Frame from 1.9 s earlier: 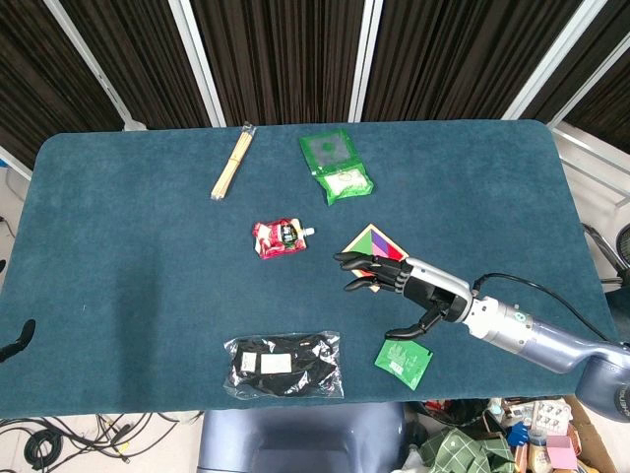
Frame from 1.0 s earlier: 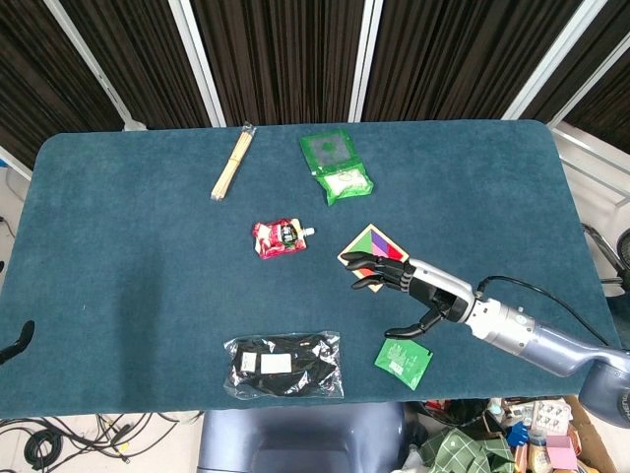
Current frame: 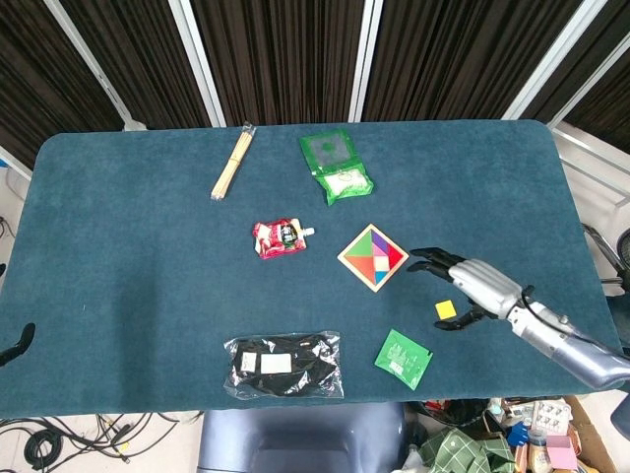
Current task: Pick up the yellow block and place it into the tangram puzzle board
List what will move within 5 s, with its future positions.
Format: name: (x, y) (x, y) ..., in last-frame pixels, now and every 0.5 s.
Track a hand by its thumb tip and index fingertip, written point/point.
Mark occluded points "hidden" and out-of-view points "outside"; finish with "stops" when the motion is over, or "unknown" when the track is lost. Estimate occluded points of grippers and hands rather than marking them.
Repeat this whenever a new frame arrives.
yellow square block: (446, 309) (446, 309) (446, 309) (446, 309) (446, 309) (446, 309) (445, 307) (438, 294) (424, 279) (396, 270) (379, 264)
right robot hand: (436, 324)/(408, 270) (478, 333)/(456, 282) (468, 329)/(455, 292) (458, 323)/(445, 294) (452, 323)/(443, 299) (450, 319)/(442, 300) (448, 317)/(441, 297) (442, 304)/(435, 284) (427, 290)/(423, 269) (397, 280)/(395, 260) (379, 275)/(379, 255)

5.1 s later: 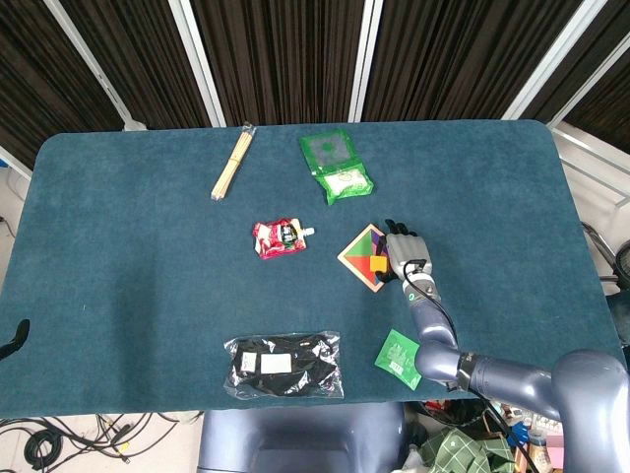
right robot hand: (378, 274)/(378, 254) (379, 270)/(379, 250) (379, 272)/(378, 252) (381, 272)/(380, 252) (383, 273)/(382, 253) (382, 273)/(381, 253) (383, 272)/(382, 253) (382, 273)/(381, 254) (382, 273)/(381, 253) (383, 272)/(382, 253) (394, 269)/(391, 243)

